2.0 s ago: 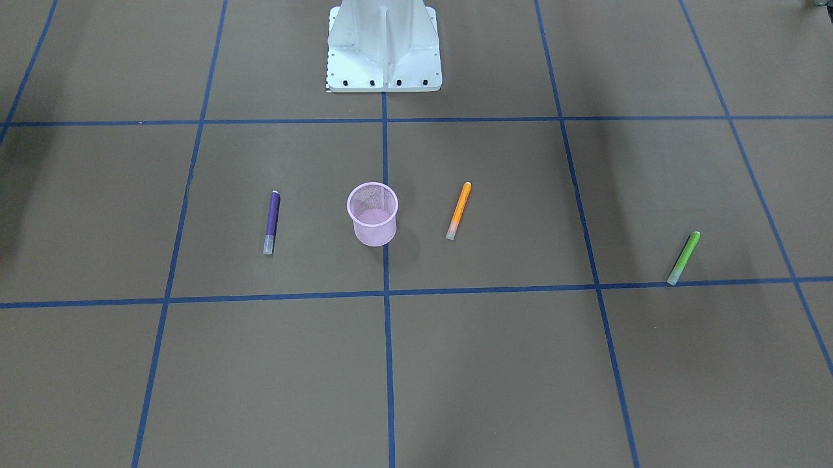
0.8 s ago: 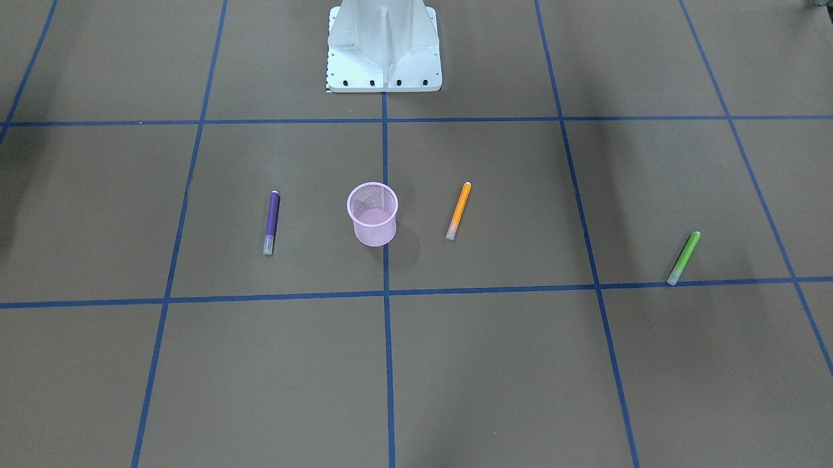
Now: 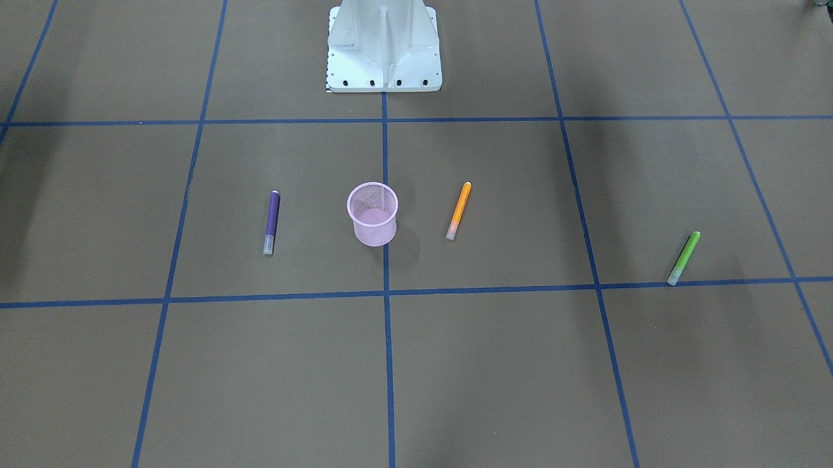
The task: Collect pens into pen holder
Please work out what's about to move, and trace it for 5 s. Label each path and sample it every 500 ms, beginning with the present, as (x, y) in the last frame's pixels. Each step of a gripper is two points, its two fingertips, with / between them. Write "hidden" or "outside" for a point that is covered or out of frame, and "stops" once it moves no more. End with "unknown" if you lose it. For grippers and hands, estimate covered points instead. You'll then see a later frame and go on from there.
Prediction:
yellow pen: hidden hidden hidden (290, 213) (327, 207) (359, 205) (367, 210) (374, 214) stops
robot's left gripper: outside outside outside/(829, 156) outside/(824, 160) outside/(823, 160) outside/(823, 161) outside/(818, 162) (816, 199)/(769, 184) (753, 230)/(704, 212) (714, 262)/(673, 241) (699, 266)/(668, 247)
robot's right gripper: outside outside (83, 230)/(73, 230) (267, 220)/(258, 220) (342, 206)/(333, 207) (362, 202)/(354, 204) (372, 199)/(347, 202) (357, 206)/(323, 209) (286, 212)/(253, 214) (223, 212)/(189, 214) (186, 211)/(153, 212)

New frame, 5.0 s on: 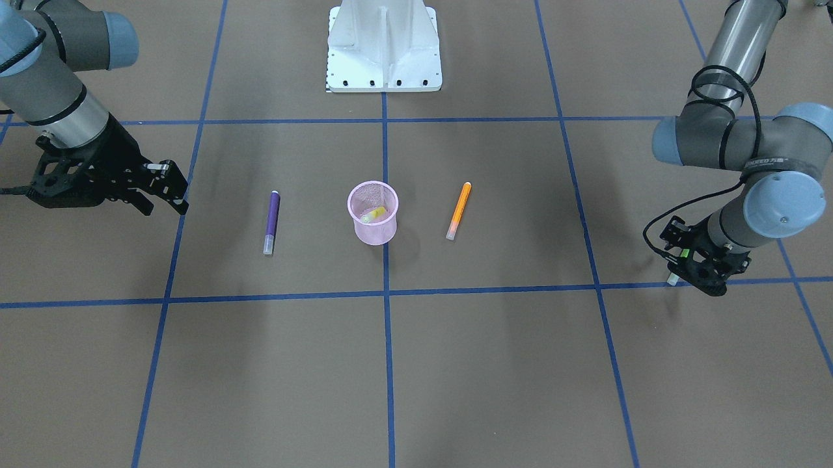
green pen: (683, 259) (683, 259) (683, 259) (680, 258) (674, 258) (667, 257) (576, 244) (470, 228) (411, 217) (371, 207) (366, 209)
robot's left gripper: (699, 266)/(668, 247) (688, 271)/(662, 253) (686, 271)/(663, 256) (687, 270)/(667, 257) (681, 266)/(674, 261) (669, 264)/(662, 259) (583, 257)/(576, 251) (464, 238)/(456, 233) (390, 227)/(382, 222) (363, 215)/(355, 210) (358, 209)/(348, 202)
robot's right gripper: (186, 211)/(153, 212) (178, 212)/(145, 213) (178, 213)/(144, 214) (179, 213)/(144, 214) (179, 213)/(144, 214) (177, 213)/(142, 214) (158, 215)/(123, 216) (130, 216)/(93, 216) (130, 214)/(81, 214) stops

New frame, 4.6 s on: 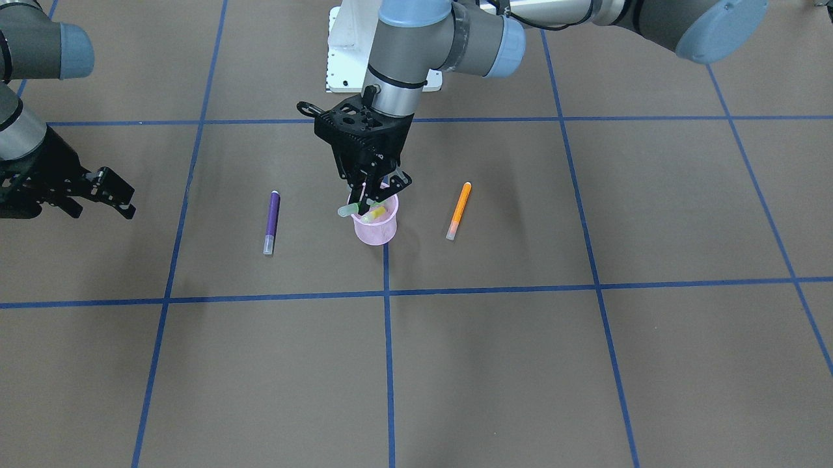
purple pen: (271, 222) (271, 222) (271, 222) (271, 222) (271, 222) (271, 222) (271, 222) (270, 222) (269, 221) (270, 220) (291, 209)
robot's left gripper: (361, 213)/(353, 208) (361, 211)/(345, 199) (408, 224)/(361, 201) (547, 236)/(499, 217) (587, 235)/(539, 217) (593, 235)/(545, 217) stops
robot's right gripper: (132, 215)/(82, 214) (132, 215)/(83, 214) (157, 223)/(109, 220) (235, 218)/(191, 214) (279, 208)/(239, 206) (279, 224)/(246, 223) (283, 225)/(253, 226) (284, 222)/(258, 223) (276, 223)/(267, 223) (273, 221)/(265, 221) (284, 210)/(275, 209)

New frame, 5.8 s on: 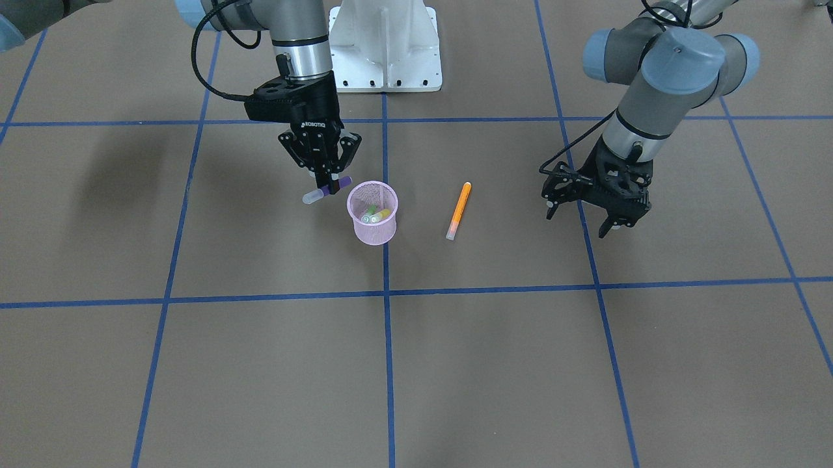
purple pen: (327, 190) (346, 199) (363, 207) stops
orange pen: (458, 211) (458, 211) (458, 211) (458, 211) (458, 211) (458, 211) (458, 211) (458, 211) (458, 212) (452, 213) (441, 215)
robot's left gripper: (598, 235)/(550, 218) (598, 235)/(550, 218) (595, 235)/(547, 219) (562, 227)/(515, 213) (507, 208)/(468, 192) (475, 216)/(444, 203) (473, 220)/(443, 207) (471, 221)/(443, 209) (468, 221)/(443, 211) (466, 220)/(446, 212) (461, 218)/(453, 215)
robot's right gripper: (333, 194)/(324, 193) (359, 194)/(350, 193) (364, 196)/(341, 193) (341, 193)/(295, 187) (263, 209)/(213, 202) (216, 214)/(163, 208) stops

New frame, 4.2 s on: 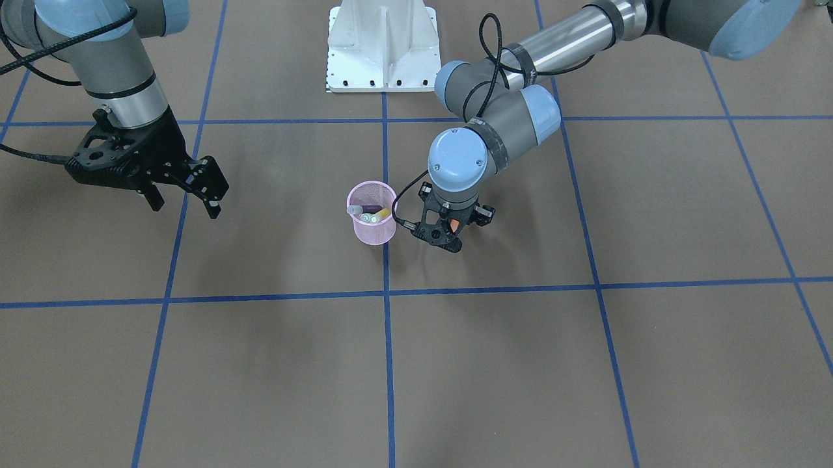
orange pen: (458, 212) (448, 214) (437, 216) (426, 218) (397, 211) (371, 206) stops
robot's left gripper: (467, 221)/(443, 211) (466, 219)/(448, 212) (460, 220)/(452, 217) (428, 225)/(419, 222) (370, 224)/(360, 221) (372, 214)/(362, 211) (371, 206)/(362, 202) (371, 203)/(361, 199) (415, 200)/(373, 183) (522, 216)/(475, 202) (709, 227)/(657, 213)
robot's right gripper: (215, 216)/(163, 209) (216, 216)/(163, 209) (214, 216)/(162, 210) (212, 217)/(159, 210) (208, 219)/(156, 211) (208, 220)/(155, 213) (207, 221)/(154, 213) (205, 221)/(153, 213) (201, 222)/(148, 214) (144, 231)/(87, 224) (1, 249)/outside

